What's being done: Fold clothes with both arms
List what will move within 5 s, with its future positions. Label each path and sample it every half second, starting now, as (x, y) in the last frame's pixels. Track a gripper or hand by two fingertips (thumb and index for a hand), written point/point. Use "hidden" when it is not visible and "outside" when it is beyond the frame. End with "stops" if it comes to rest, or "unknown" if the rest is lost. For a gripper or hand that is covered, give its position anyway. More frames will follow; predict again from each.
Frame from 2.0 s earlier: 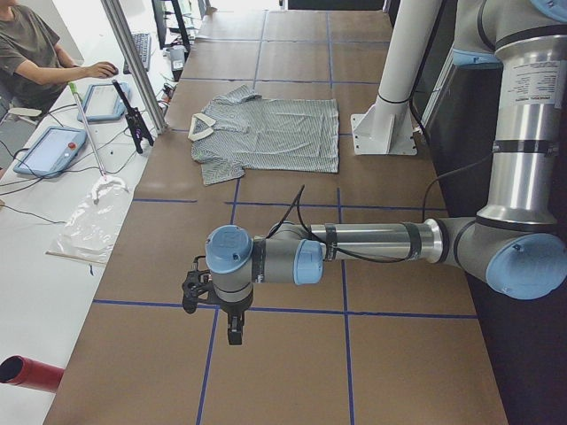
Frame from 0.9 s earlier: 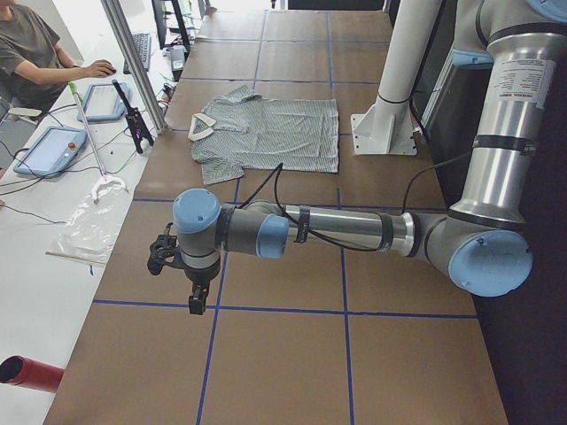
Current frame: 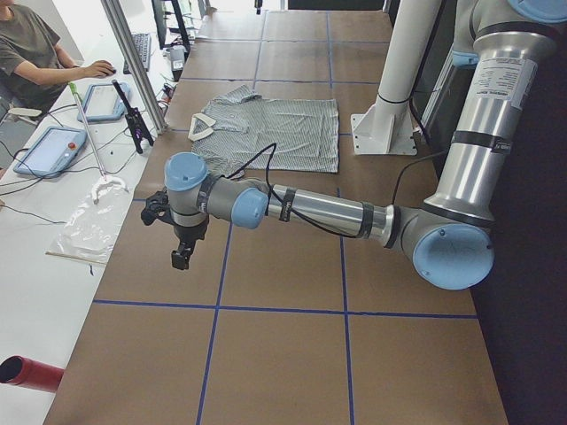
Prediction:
hand (person's right) on the left: (105, 74)/(114, 70) (100, 71)/(110, 65) (97, 68)/(106, 61) outside outside outside outside outside outside (69, 43)/(76, 36) (95, 69)/(104, 64)
robot's left gripper: (186, 267)/(201, 240) (176, 234)/(194, 212) (186, 208)/(201, 188) (190, 199)/(204, 179) (191, 198)/(204, 178) (191, 198)/(204, 178) (192, 198)/(205, 178) (191, 197)/(204, 177) (192, 196)/(205, 176) (192, 195)/(205, 175) (190, 189)/(203, 169)
robot's right gripper: (259, 17)/(257, 11) (244, 39)/(242, 33) (235, 72)/(236, 65) (240, 90)/(242, 82) (241, 92)/(243, 84) (242, 92)/(244, 86) (241, 92)/(242, 88) (240, 90)/(240, 90) (233, 95)/(233, 95) (228, 108)/(228, 108) (226, 111)/(228, 106)

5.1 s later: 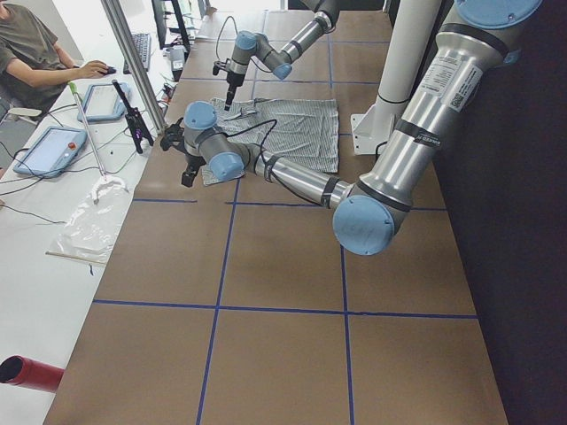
robot's left gripper: (190, 185)/(202, 165) (195, 172)/(201, 152) (200, 177)/(202, 159) (201, 185)/(203, 169) (204, 188)/(206, 172) (204, 188)/(206, 174) (204, 187)/(205, 176) (204, 187)/(206, 179) (205, 184)/(205, 178) (205, 179)/(205, 179) (206, 156)/(206, 156)
robot's right gripper: (227, 111)/(229, 105) (238, 99)/(241, 89) (246, 92)/(248, 82) stops

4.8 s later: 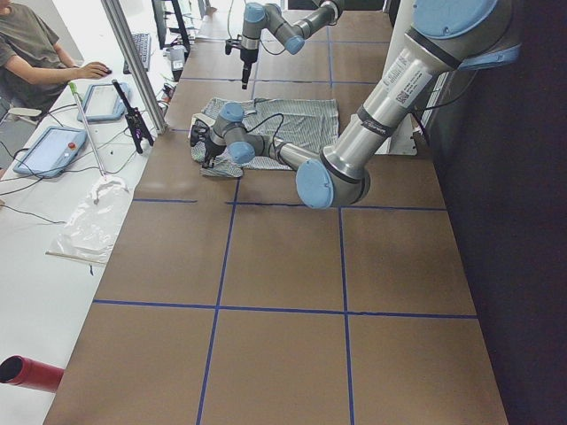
robot's left gripper: (205, 168)/(205, 167) (213, 139)/(213, 138) (216, 129)/(216, 129) (217, 129)/(216, 125) (220, 146)/(221, 129) (229, 156)/(230, 138) (231, 161)/(231, 146) (231, 158)/(231, 146) (232, 155)/(232, 143) (242, 148)/(243, 136) (252, 142)/(253, 130)

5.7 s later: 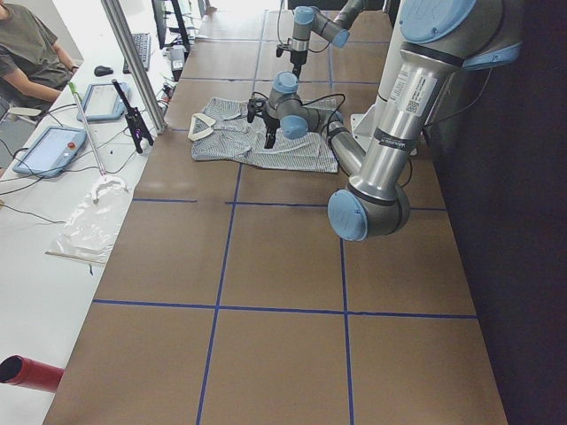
robot's left gripper: (267, 148)/(268, 129) (270, 148)/(271, 129) (270, 147)/(271, 129) (271, 147)/(272, 128) (271, 144)/(272, 125) (271, 143)/(272, 124) (271, 143)/(272, 124) (277, 150)/(275, 131) (311, 165)/(304, 147) (336, 174)/(327, 160) (339, 177)/(330, 164)
robot's right gripper: (292, 92)/(295, 84) (324, 103)/(327, 95) (330, 103)/(333, 95) (332, 105)/(334, 96) (332, 106)/(334, 97) (332, 106)/(333, 100) (332, 104)/(332, 104) (332, 101)/(332, 101) stops

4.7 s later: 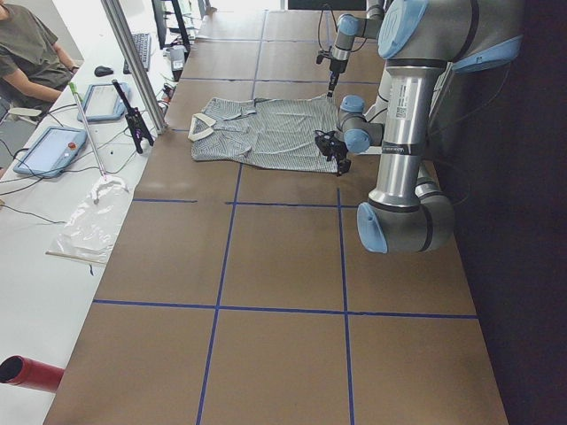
striped polo shirt: (265, 134) (265, 134) (271, 132) (277, 131) (283, 129) (282, 132) (278, 134) (270, 136) (267, 136) stops
robot's left gripper: (338, 176)/(329, 162) (338, 177)/(331, 166) (334, 172)/(334, 171) (335, 162)/(335, 162) (359, 143)/(359, 143) (367, 135)/(367, 134) (319, 133)/(319, 133) (278, 149)/(278, 148) (253, 155)/(253, 154) (241, 165)/(241, 164) (240, 161)/(240, 161)
robot's right gripper: (329, 98)/(330, 98) (329, 98)/(329, 98) (329, 98)/(329, 98) (330, 96)/(330, 96) (338, 85)/(338, 84) (341, 78)/(341, 78) (299, 81)/(299, 81) (263, 85)/(263, 85) (244, 90)/(244, 90) (236, 91)/(236, 91) (233, 92)/(233, 92)

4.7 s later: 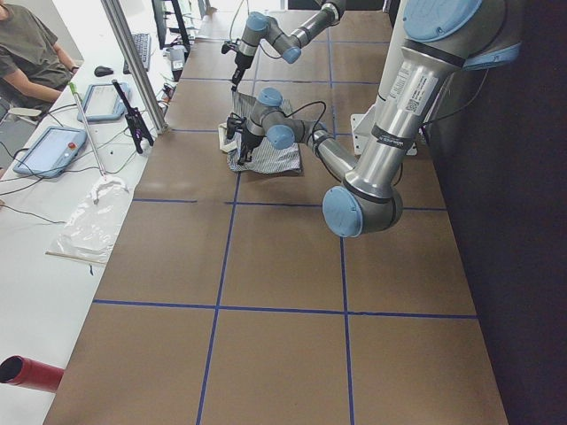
striped polo shirt: (262, 136) (262, 136) (262, 137) (262, 138) (262, 138) (262, 138) (263, 138) (264, 137) (269, 135) (282, 129) (295, 124)
robot's left gripper: (240, 164)/(240, 164) (240, 160)/(240, 160) (240, 163)/(240, 154) (241, 161)/(241, 144) (243, 153)/(243, 136) (243, 151)/(244, 134) (243, 151)/(244, 134) (243, 151)/(244, 134) (244, 147)/(244, 130) (245, 145)/(246, 128) (255, 146)/(255, 128)
robot's right gripper: (234, 92)/(234, 92) (233, 93)/(233, 93) (233, 95)/(236, 92) (246, 91)/(251, 86) (275, 94)/(278, 88) (284, 105)/(287, 98) (286, 107)/(288, 103) (288, 106)/(288, 105) (299, 95)/(299, 95) (332, 90)/(332, 90) (340, 88)/(339, 86)

